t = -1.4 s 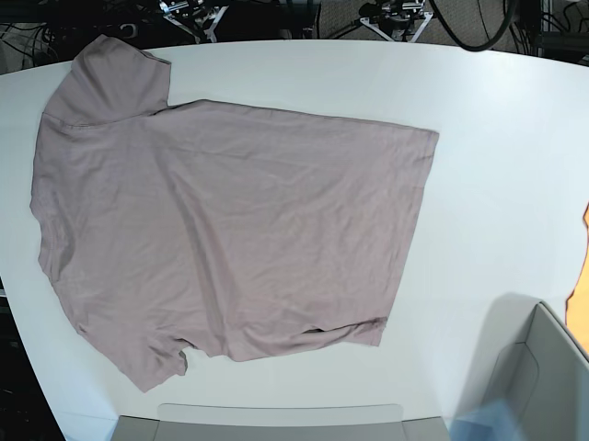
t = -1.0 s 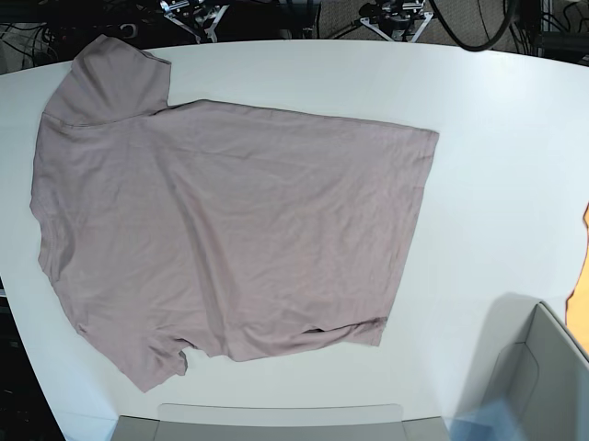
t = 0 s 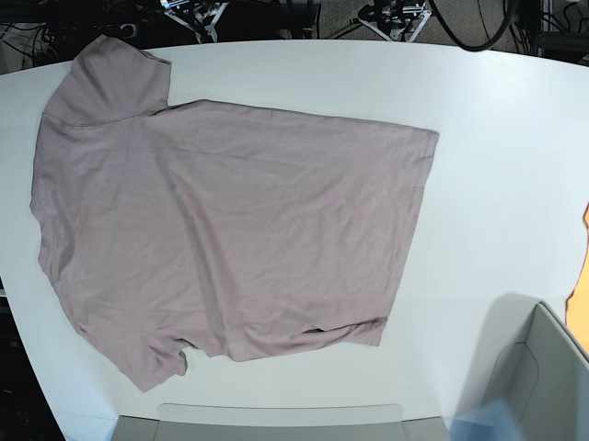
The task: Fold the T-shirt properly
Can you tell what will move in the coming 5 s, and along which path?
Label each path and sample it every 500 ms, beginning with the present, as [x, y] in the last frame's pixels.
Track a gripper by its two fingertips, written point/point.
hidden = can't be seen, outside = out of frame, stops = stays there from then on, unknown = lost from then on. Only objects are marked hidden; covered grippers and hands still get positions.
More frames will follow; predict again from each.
robot's left gripper: [386, 28]/[385, 28] [394, 16]/[394, 16] outside outside outside [480, 44]/[479, 44] [474, 110]/[473, 110] [456, 124]/[449, 124] [448, 130]/[441, 130] [445, 138]/[438, 137] [452, 150]/[439, 149]
robot's right gripper: [207, 17]/[206, 17] [208, 14]/[208, 14] [197, 4]/[196, 4] outside outside [155, 63]/[154, 63] [160, 120]/[157, 121] [105, 128]/[84, 130] [80, 82]/[64, 78] [74, 94]/[60, 88] [87, 97]/[81, 95]

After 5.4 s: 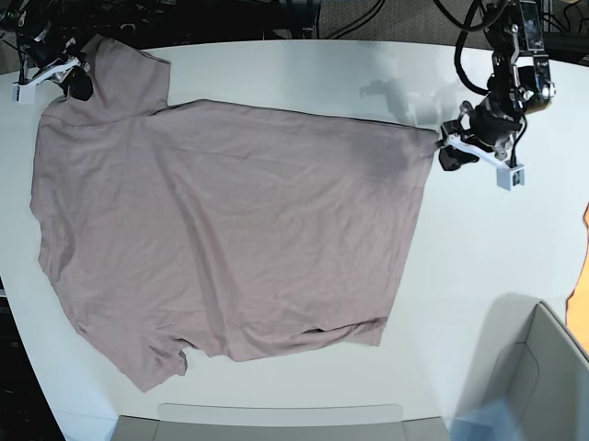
mauve T-shirt: [214, 219] [214, 219] [214, 219] [214, 219] [219, 218] [223, 220] [225, 233] [226, 245] [227, 253] stops
robot's left gripper: [452, 154]/[434, 157] [437, 142]/[420, 146] [414, 133]/[400, 134] [417, 123]/[416, 124] [431, 109]/[430, 109] [436, 170]/[435, 170] [434, 205]/[433, 205] [423, 231]/[422, 231] [414, 248]/[413, 249] [421, 248]/[414, 250] [447, 275]/[441, 277]
robot's right gripper: [87, 96]/[81, 94] [88, 96]/[82, 94] [104, 95]/[98, 94] [89, 87]/[88, 87] [71, 96]/[71, 96] [54, 142]/[53, 142] [81, 182]/[80, 182] [76, 213]/[76, 213] [76, 242]/[76, 242] [92, 247]/[78, 248] [67, 270]/[52, 271]

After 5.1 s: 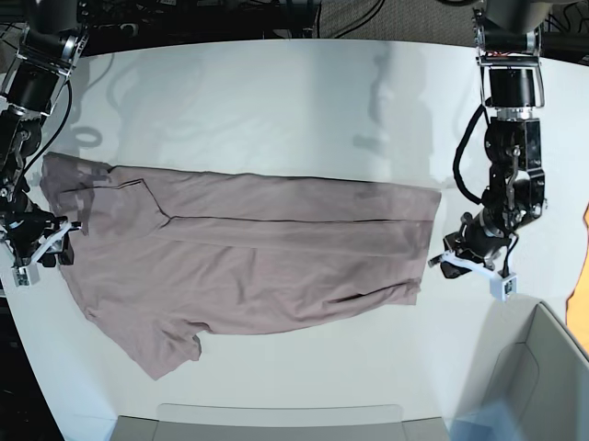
mauve T-shirt: [227, 253] [229, 244] [232, 235] [239, 218] [260, 190] [273, 173] [274, 171] [274, 164] [274, 158] stops
robot's left gripper: [443, 267]/[437, 269] [397, 230]/[397, 230] [400, 179]/[399, 179] [414, 128]/[413, 128] [449, 75]/[448, 75] [467, 74]/[466, 74] [480, 104]/[479, 104] [481, 144]/[480, 144] [478, 143]/[477, 143] [473, 143]/[472, 143] [473, 151]/[473, 151]
robot's right gripper: [68, 263]/[53, 264] [72, 227]/[70, 227] [90, 188]/[89, 188] [96, 154]/[96, 154] [117, 125]/[116, 125] [106, 127]/[105, 127] [74, 187]/[74, 188] [139, 232]/[139, 232] [119, 204]/[119, 204] [138, 277]/[123, 282] [158, 261]/[145, 266]

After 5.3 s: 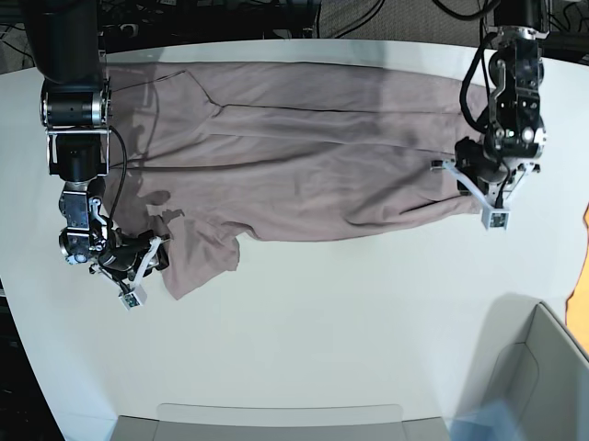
mauve T-shirt: [272, 157] [275, 157] [277, 159] [279, 162] [281, 162] [280, 153] [279, 140] [279, 132] [280, 128] stops
robot's left gripper: [471, 182]/[458, 180] [474, 196]/[462, 193] [472, 195]/[470, 194] [484, 212]/[482, 212] [483, 219]/[481, 219] [499, 191]/[497, 190] [508, 169]/[506, 168] [505, 157]/[504, 157] [503, 136]/[501, 135] [508, 128]/[492, 122] [512, 153]/[499, 155]
robot's right gripper: [162, 262]/[148, 267] [163, 262]/[149, 267] [159, 263]/[154, 265] [158, 274]/[157, 275] [158, 284]/[158, 285] [135, 269]/[134, 270] [126, 229]/[125, 229] [127, 177]/[126, 177] [121, 143]/[120, 144] [130, 130]/[117, 138] [137, 127]/[123, 135]

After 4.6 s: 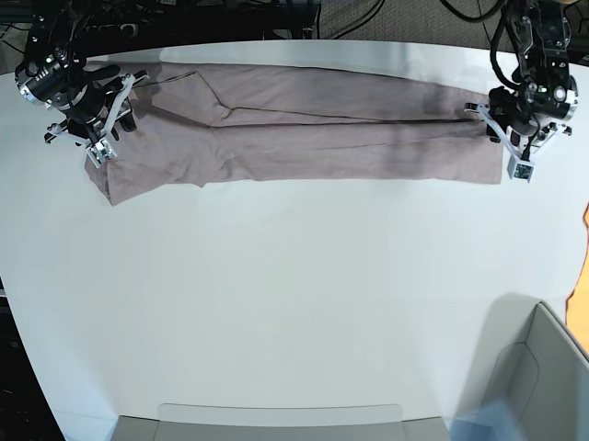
mauve T-shirt: [281, 127] [281, 127] [281, 127] [284, 129] [293, 128] [294, 125] [281, 125] [268, 124] stops
robot's left gripper: [508, 133]/[492, 128] [521, 159]/[508, 160] [498, 131]/[485, 131] [477, 120]/[468, 118] [486, 127]/[484, 127] [519, 161]/[516, 160] [391, 133]/[388, 131] [331, 130]/[329, 128] [305, 133]/[294, 126] [357, 162]/[356, 161] [346, 124]/[346, 123]
robot's right gripper: [130, 130]/[116, 138] [137, 122]/[123, 131] [137, 125]/[123, 133] [136, 123]/[122, 131] [135, 132]/[121, 140] [142, 131]/[128, 139] [145, 134]/[131, 142] [145, 134]/[130, 141] [144, 134]/[130, 141] [131, 141]/[116, 147] [129, 147]/[114, 153]

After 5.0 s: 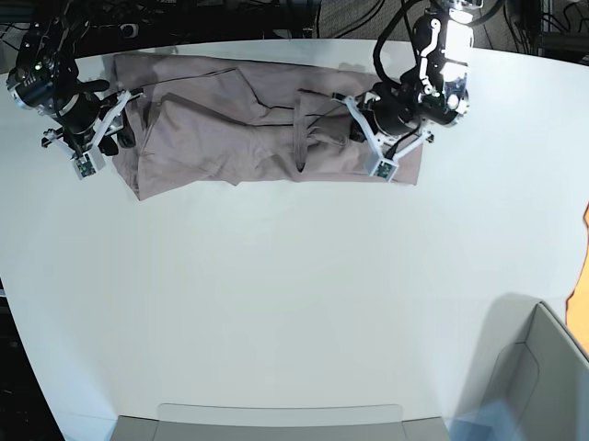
mauve T-shirt: [263, 124] [263, 124] [272, 126] [280, 128] [288, 130] [211, 149] [229, 151] [247, 152] [257, 153] [261, 153] [263, 148]
robot's left gripper: [349, 128]/[348, 128] [318, 86]/[318, 86] [320, 88]/[319, 87] [319, 88]/[319, 87] [319, 87]/[319, 87] [319, 86]/[318, 85] [322, 80]/[322, 79] [351, 71]/[351, 71] [351, 72]/[350, 71] [350, 72]/[349, 71] [380, 75]/[379, 75]
robot's right gripper: [130, 145]/[115, 151] [103, 138]/[91, 140] [112, 131]/[102, 131] [174, 132]/[164, 134] [181, 153]/[179, 154] [80, 167]/[78, 168] [190, 177]/[187, 179] [285, 168]/[283, 170] [334, 155]/[320, 172] [230, 185]/[211, 198] [322, 94]/[311, 112]

